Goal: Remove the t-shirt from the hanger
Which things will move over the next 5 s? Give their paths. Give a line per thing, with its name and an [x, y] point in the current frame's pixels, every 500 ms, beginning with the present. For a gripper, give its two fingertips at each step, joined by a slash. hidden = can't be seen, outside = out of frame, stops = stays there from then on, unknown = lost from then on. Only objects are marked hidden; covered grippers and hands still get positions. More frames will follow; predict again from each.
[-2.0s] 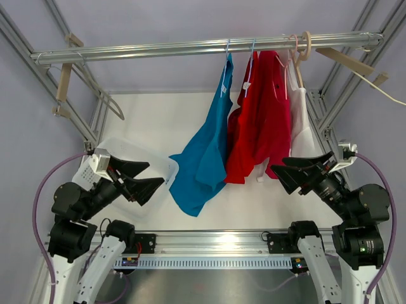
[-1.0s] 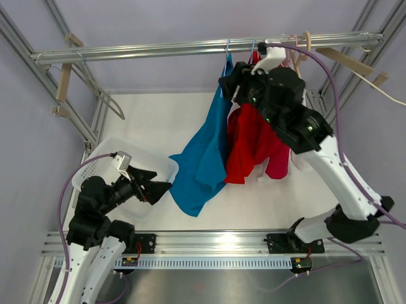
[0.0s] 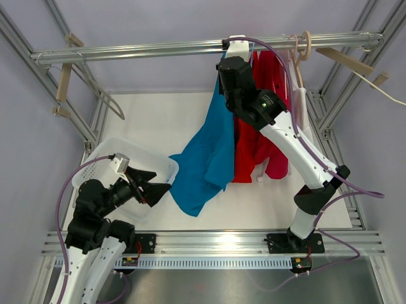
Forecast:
blue t-shirt: [205, 152] [207, 148] [207, 137] [207, 143] [206, 147] [207, 148] [204, 149] [200, 145] [218, 152] [201, 162] [196, 164]
light blue wire hanger: hidden hidden [223, 81] [223, 99] [221, 110] [219, 117] [219, 117] [226, 114] [276, 141] [272, 157] [280, 165]
robot's left gripper: [156, 173]/[170, 184] [156, 173]/[170, 184] [156, 174]/[170, 185] [164, 172]/[176, 181] [205, 197]/[216, 217] [221, 187]/[235, 199] [240, 212]/[240, 212] [224, 228]/[224, 228] [208, 176]/[208, 176] [204, 141]/[226, 155] [206, 140]/[206, 140]
robot's right gripper: [228, 76]/[229, 76] [228, 73]/[228, 73] [227, 71]/[227, 71] [227, 99]/[227, 99] [218, 109]/[218, 109] [227, 112]/[227, 112] [222, 110]/[222, 110] [222, 86]/[222, 86] [278, 123]/[278, 123] [267, 140]/[267, 140] [284, 148]/[284, 148]

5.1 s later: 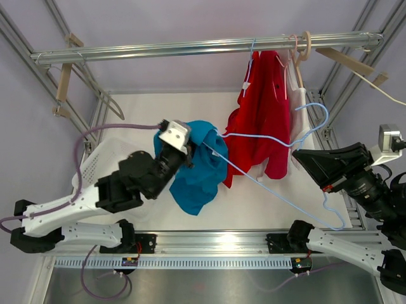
blue t-shirt: [195, 165] [156, 138] [132, 126] [105, 138] [126, 168] [134, 181] [135, 182] stops
light blue wire hanger: [282, 166] [279, 166] [270, 167] [256, 165] [245, 162] [231, 152] [203, 126] [174, 99] [166, 89] [162, 89] [157, 86]
robot's left gripper: [200, 131]/[200, 131] [101, 59]/[101, 59] [115, 84]/[115, 84] [76, 95]/[76, 95] [115, 145]/[118, 145] [111, 171]/[131, 165] [101, 174]/[121, 163] [147, 169]/[166, 176] [164, 171]/[181, 185] stops
robot's right gripper: [293, 149]/[293, 149] [291, 147]/[291, 147] [276, 148]/[276, 148] [257, 148]/[257, 148] [243, 147]/[243, 147] [226, 137]/[226, 137] [190, 98]/[190, 98] [166, 83]/[166, 83] [155, 73]/[155, 73] [154, 80]/[155, 80] [180, 87]/[192, 83]

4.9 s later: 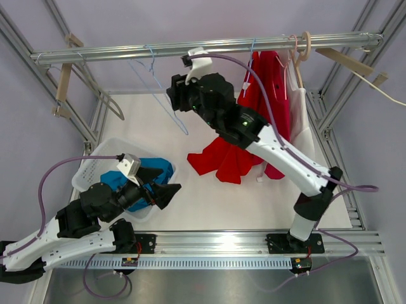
red t-shirt: [237, 134] [237, 134] [238, 134] [237, 131] [238, 134] [245, 145] [245, 147] [241, 148] [240, 147] [237, 147] [250, 146]
light blue wire hanger: [157, 87] [155, 78] [158, 85] [154, 85] [156, 80] [151, 85] [153, 82] stops
light blue wire hanger: [251, 76] [251, 76] [251, 76] [252, 78] [254, 94] [267, 113] [268, 115] [262, 119] [261, 117] [253, 111] [279, 128]
robot's left gripper: [164, 170]/[181, 184] [167, 171]/[185, 185] [173, 171]/[190, 186] [179, 172]/[195, 187] [190, 173]/[206, 189] [234, 189]/[249, 211] [262, 189]/[278, 213] [266, 185]/[277, 198] [278, 211]/[278, 211] [266, 227]/[266, 227] [245, 221]/[245, 221]
robot's right gripper: [169, 90]/[181, 86] [237, 68]/[249, 69] [246, 78]/[251, 78] [248, 81]/[248, 81] [254, 91]/[254, 91] [265, 110]/[265, 110] [264, 115]/[264, 115] [257, 122]/[257, 122] [257, 116]/[257, 116] [248, 100]/[248, 100] [273, 118]/[273, 118]

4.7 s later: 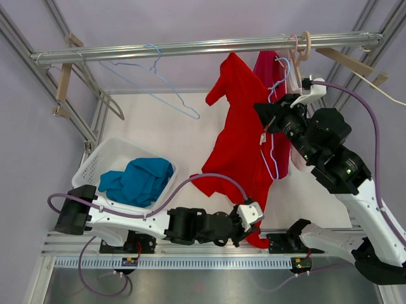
red t-shirt: [239, 147] [261, 145] [252, 152] [247, 161] [238, 155] [198, 136] [121, 137] [118, 161] [125, 176] [128, 183] [131, 185]
light blue wire hanger: [260, 114] [297, 141] [298, 167] [293, 179] [294, 185] [300, 186] [301, 179] [288, 168] [269, 148] [235, 111] [212, 90]
robot's left gripper: [258, 229]/[258, 229] [235, 197]/[235, 198] [202, 130]/[210, 135] [217, 120]/[235, 135] [224, 132]/[225, 132] [172, 76]/[173, 76] [80, 65]/[80, 65] [96, 105]/[96, 105] [76, 150]/[77, 150] [88, 167]/[105, 161] [84, 172]/[110, 160]
robot's right gripper: [257, 103]/[257, 103] [295, 136]/[295, 136] [289, 166]/[289, 166] [285, 183]/[285, 183] [288, 184]/[288, 184] [296, 189]/[296, 189] [300, 181]/[300, 181] [288, 176]/[288, 176] [263, 143]/[263, 143] [227, 100]/[227, 100] [203, 85]/[203, 85]

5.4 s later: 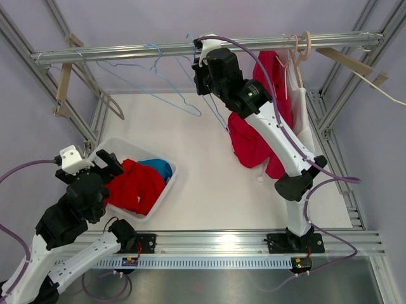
crimson t-shirt: [265, 120] [265, 120] [265, 120] [265, 120] [265, 120] [265, 120] [262, 117] [254, 107] [253, 127] [254, 134] [270, 135]
light blue wire hanger: [203, 85] [199, 88] [198, 89] [197, 88] [197, 86] [193, 83] [189, 81] stops
pink wire hanger: [284, 77] [284, 77] [284, 77] [284, 77] [284, 77] [284, 77] [280, 75] [268, 70] [268, 103] [273, 116] [302, 121]
robot's left gripper: [87, 166]/[113, 154] [127, 153]/[148, 148] [154, 146]/[172, 152] [170, 151]/[186, 163] [175, 156]/[188, 172] [179, 159]/[191, 177] [181, 161]/[193, 178] [181, 161]/[193, 178] [190, 162]/[199, 179] [232, 188]/[244, 211] [267, 186]/[285, 211]
robot's right gripper: [196, 80]/[196, 80] [193, 83]/[193, 83] [195, 86]/[195, 86] [197, 94]/[214, 88] [268, 81]/[279, 80] [284, 85]/[293, 86] [280, 84]/[280, 84] [268, 74]/[268, 74] [266, 113]/[266, 113] [268, 119]/[268, 119] [293, 124]/[293, 124]

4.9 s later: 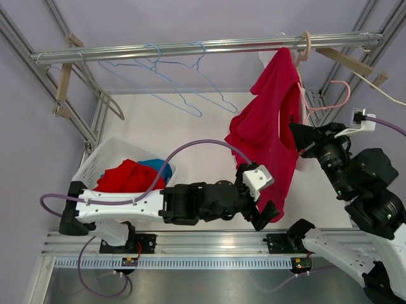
crimson t-shirt: [270, 134] [269, 142] [262, 149] [265, 144] [288, 151] [291, 162] [284, 168] [264, 155] [188, 136] [117, 138] [128, 161]
pink wire hanger: [302, 120] [299, 125] [284, 126] [291, 130] [329, 156] [341, 190] [334, 201] [333, 206] [335, 205] [324, 190] [299, 180]
robot's left gripper: [262, 186]/[279, 211] [284, 201]/[286, 204] [267, 239]/[267, 239] [249, 241]/[249, 241] [248, 221]/[248, 221] [263, 160]/[268, 166] [273, 141]/[278, 147] [266, 138]/[266, 138] [167, 107]/[167, 107] [87, 92]/[87, 92] [114, 142]/[114, 142]
robot's right gripper: [291, 122]/[291, 122] [290, 127]/[290, 127] [272, 115]/[272, 115] [284, 120]/[284, 120] [330, 152]/[330, 152] [335, 195]/[335, 195] [328, 207]/[328, 207] [329, 208]/[329, 208] [342, 215]/[342, 215] [328, 203]/[328, 203] [295, 186]/[295, 186]

